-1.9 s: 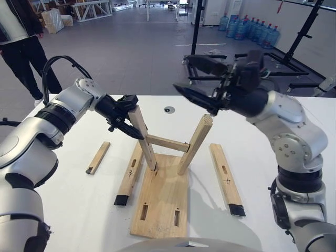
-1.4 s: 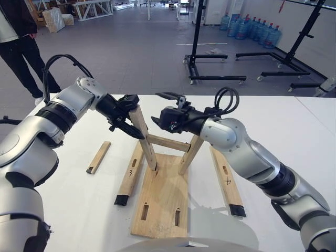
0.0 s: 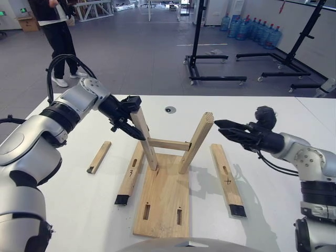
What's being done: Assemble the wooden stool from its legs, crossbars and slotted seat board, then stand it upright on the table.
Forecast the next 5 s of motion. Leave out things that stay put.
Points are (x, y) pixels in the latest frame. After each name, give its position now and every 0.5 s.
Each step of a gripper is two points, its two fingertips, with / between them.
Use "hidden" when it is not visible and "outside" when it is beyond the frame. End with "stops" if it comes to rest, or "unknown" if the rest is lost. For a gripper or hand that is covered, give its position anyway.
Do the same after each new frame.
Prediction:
slotted wooden seat board: (164, 193) (161, 193) (160, 192) (166, 189) (168, 187) (169, 187) (169, 187) (169, 187) (168, 187) (169, 186) (170, 184)
wooden leg marked 2: (196, 143) (192, 142) (190, 141) (192, 136) (192, 134) (192, 133) (191, 133) (191, 133) (190, 133) (189, 132) (188, 130)
short wooden crossbar: (169, 144) (166, 144) (164, 143) (166, 140) (167, 138) (167, 138) (167, 138) (167, 138) (166, 138) stops
short wooden crossbar: (98, 157) (98, 157) (98, 157) (98, 157) (98, 157) (98, 157) (98, 157) (99, 156) (132, 99) (158, 88) (173, 114)
left gripper: (145, 140)/(149, 131) (143, 140)/(146, 131) (142, 139)/(145, 130) (143, 138)/(147, 128) (136, 127)/(140, 110) (112, 148)/(106, 134) (106, 161)/(93, 155) (105, 158)/(95, 156) (133, 107)/(123, 100) (157, 98)/(148, 89) (170, 124)/(164, 114)
right gripper: (218, 130)/(214, 122) (191, 133)/(190, 120) (174, 136)/(176, 119) (187, 134)/(191, 119) (197, 126)/(203, 111) (239, 96)/(245, 88) (253, 85)/(260, 80) (248, 85)/(254, 80) (226, 86)/(230, 84) (201, 92)/(206, 92) (181, 100)/(186, 101)

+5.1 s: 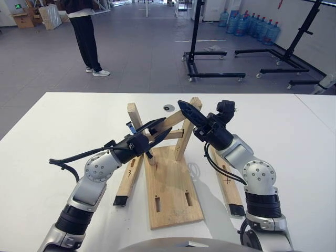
short wooden crossbar: (175, 118) (191, 110) (229, 153) (232, 154) (234, 155) (235, 159) (236, 158) (249, 162) (233, 153) (231, 140) (232, 137)
wooden leg marked 4: (227, 178) (227, 178) (227, 178) (227, 178) (227, 178) (227, 178) (228, 178) (239, 182) (228, 173) (228, 158) (229, 155)
left gripper: (172, 127)/(166, 118) (171, 128)/(162, 112) (158, 123)/(143, 112) (156, 122)/(141, 112) (154, 121)/(138, 112) (154, 121)/(139, 111) (155, 122)/(141, 112) (156, 122)/(141, 111) (158, 119)/(144, 109) (160, 118)/(146, 108) (160, 117)/(146, 107)
right gripper: (178, 101)/(184, 102) (198, 91)/(204, 91) (228, 137)/(234, 137) (231, 139)/(237, 138) (234, 140)/(240, 140) (234, 143)/(239, 143) (235, 143)/(241, 142) (248, 148)/(255, 148) (230, 139)/(235, 138) (227, 127)/(233, 125) (231, 108)/(240, 107)

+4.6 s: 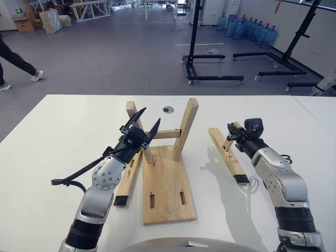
short wooden crossbar: (232, 137) (232, 137) (233, 136) (235, 137) (236, 137) (234, 136) (232, 135) (227, 137) (244, 107) (247, 80) (206, 108)
wooden leg marked 4: (228, 155) (229, 155) (229, 155) (229, 155) (231, 155) (230, 155) (228, 153) (223, 152) (223, 123) (201, 100) (168, 134)
left gripper: (161, 118)/(146, 108) (160, 117)/(146, 107) (160, 116)/(146, 106) (160, 115)/(146, 105) (158, 117)/(143, 107) (158, 117)/(143, 107) (158, 117)/(143, 107) (158, 117)/(143, 107) (159, 118)/(147, 108) (163, 120)/(157, 109) (165, 118)/(163, 109)
right gripper: (228, 124)/(234, 123) (232, 104)/(242, 103) (237, 84)/(250, 83) (226, 102)/(239, 101) (266, 120)/(284, 122) (255, 135)/(275, 136) (232, 151)/(253, 148) (222, 161)/(238, 157) (225, 140)/(237, 136) (212, 126)/(220, 118) (188, 158)/(192, 142)

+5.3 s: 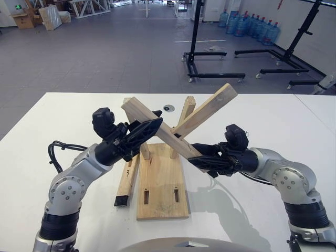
short wooden crossbar: (204, 111) (190, 102) (173, 135) (156, 163) (159, 169) (165, 174) (166, 177) (168, 180) stops
wooden leg marked 4: (168, 136) (155, 128) (137, 150) (121, 168) (124, 169) (130, 171) (130, 176) (131, 180) (131, 183) stops
left gripper: (163, 118)/(162, 111) (150, 112)/(148, 104) (138, 141)/(137, 129) (126, 165)/(126, 150) (130, 170)/(131, 153) (137, 171)/(136, 155) (134, 163)/(126, 151) (132, 155)/(115, 147) (133, 154)/(113, 150) (134, 161)/(116, 158) (136, 161)/(121, 159)
right gripper: (187, 160)/(191, 144) (197, 162)/(195, 146) (208, 153)/(208, 141) (216, 148)/(219, 138) (216, 146)/(220, 137) (216, 143)/(221, 135) (214, 151)/(220, 143) (212, 159)/(219, 150) (211, 159)/(218, 151) (209, 156)/(217, 149) (208, 157)/(215, 149)

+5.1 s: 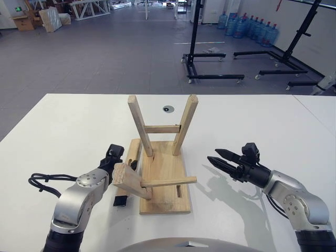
wooden leg marked 3: (128, 172) (117, 168) (107, 163) (104, 160) (104, 160) (105, 160) (104, 156) (98, 133) (106, 120) (135, 120) (165, 121)
left gripper: (137, 161)/(122, 159) (127, 160)/(112, 158) (116, 155)/(104, 153) (103, 103)/(96, 102) (116, 129)/(107, 127) (115, 151)/(99, 149) (115, 154)/(99, 151) (107, 132)/(93, 130) (112, 121)/(100, 118) (136, 126)/(126, 120) (160, 132)/(152, 121)
right gripper: (207, 157)/(215, 150) (205, 157)/(212, 150) (204, 156)/(211, 149) (209, 130)/(215, 123) (202, 131)/(209, 123) (200, 134)/(207, 126) (200, 135)/(206, 126) (200, 130)/(206, 121) (197, 126)/(202, 117) (189, 121)/(192, 111) (182, 117)/(182, 106)

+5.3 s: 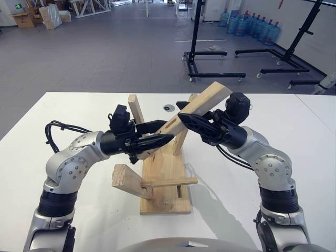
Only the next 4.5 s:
slotted wooden seat board: (164, 176) (164, 176) (162, 172) (158, 167) (158, 166) (158, 166) (161, 164) (166, 159) (172, 158) (175, 158)
plain wooden leg: (141, 125) (141, 125) (139, 123) (135, 119) (134, 119) (135, 119) (137, 117) (138, 114) (145, 113) (149, 113)
wooden leg marked 2: (185, 125) (185, 125) (182, 122) (177, 118) (176, 118) (177, 118) (178, 115) (178, 109) (185, 110) (188, 109)
short wooden crossbar: (162, 129) (162, 129) (160, 126) (156, 122) (155, 122) (156, 122) (157, 119) (158, 115) (165, 115) (169, 115)
short wooden crossbar: (169, 182) (169, 182) (166, 177) (162, 168) (162, 167) (162, 167) (166, 162) (170, 156) (180, 154) (188, 152)
wooden leg marked 3: (182, 122) (212, 135) (209, 168) (201, 162) (199, 162) (196, 162) (197, 157) (201, 147) (209, 148) (216, 146)
wooden leg marked 4: (131, 183) (131, 183) (130, 177) (127, 169) (127, 169) (128, 168) (133, 165) (139, 160) (150, 156) (160, 154)
left gripper: (174, 136)/(168, 122) (140, 115)/(133, 103) (126, 109)/(119, 97) (128, 109)/(120, 98) (130, 122)/(126, 107) (140, 137)/(138, 122) (149, 142)/(147, 127) (157, 143)/(154, 128) (173, 138)/(167, 122) (187, 135)/(177, 119)
right gripper: (177, 114)/(176, 103) (204, 135)/(203, 121) (201, 172)/(198, 155) (193, 168)/(191, 152) (190, 168)/(188, 152) (187, 170)/(185, 153) (183, 167)/(182, 148) (180, 160)/(182, 139) (200, 133)/(205, 108) (204, 105)/(219, 76)

